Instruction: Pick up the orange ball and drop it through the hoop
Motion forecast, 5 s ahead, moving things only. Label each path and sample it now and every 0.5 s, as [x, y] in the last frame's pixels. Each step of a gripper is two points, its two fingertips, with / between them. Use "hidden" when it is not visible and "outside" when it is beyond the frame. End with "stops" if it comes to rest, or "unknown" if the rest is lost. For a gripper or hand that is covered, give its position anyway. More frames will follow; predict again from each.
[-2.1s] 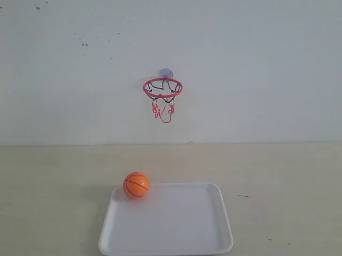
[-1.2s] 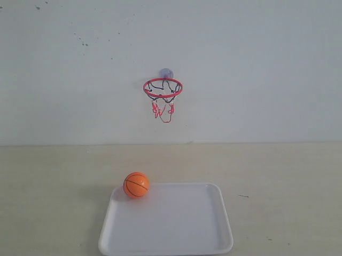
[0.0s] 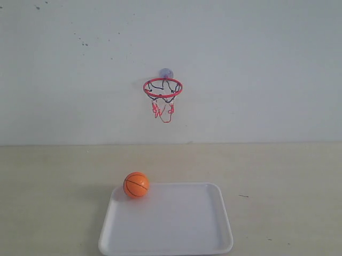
small orange basketball: [136, 185] [136, 185] [136, 185] [136, 185] [136, 185] [137, 185] [137, 178] [142, 86] [148, 60] [153, 57] [158, 53]
robot's left gripper: outside [25, 107]/[27, 108] [80, 110]/[105, 116] [111, 142]/[136, 152] [117, 150]/[142, 164] [118, 157]/[134, 166] [118, 150]/[134, 159] [110, 47]/[130, 57] [129, 28]/[147, 37] [129, 22]/[147, 28] [127, 16]/[147, 23]

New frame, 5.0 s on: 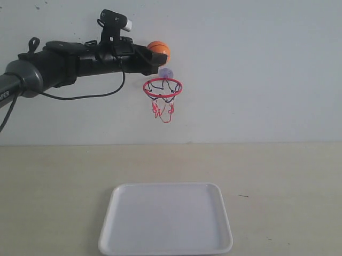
small orange basketball: [158, 53] [193, 133] [250, 182] [334, 242] hidden hidden hidden hidden hidden hidden hidden
robot's left gripper: [127, 16]/[147, 23] [123, 16]/[145, 24] [100, 62]/[102, 62] [70, 84]/[71, 83] [36, 134]/[37, 133] outside outside outside outside outside outside

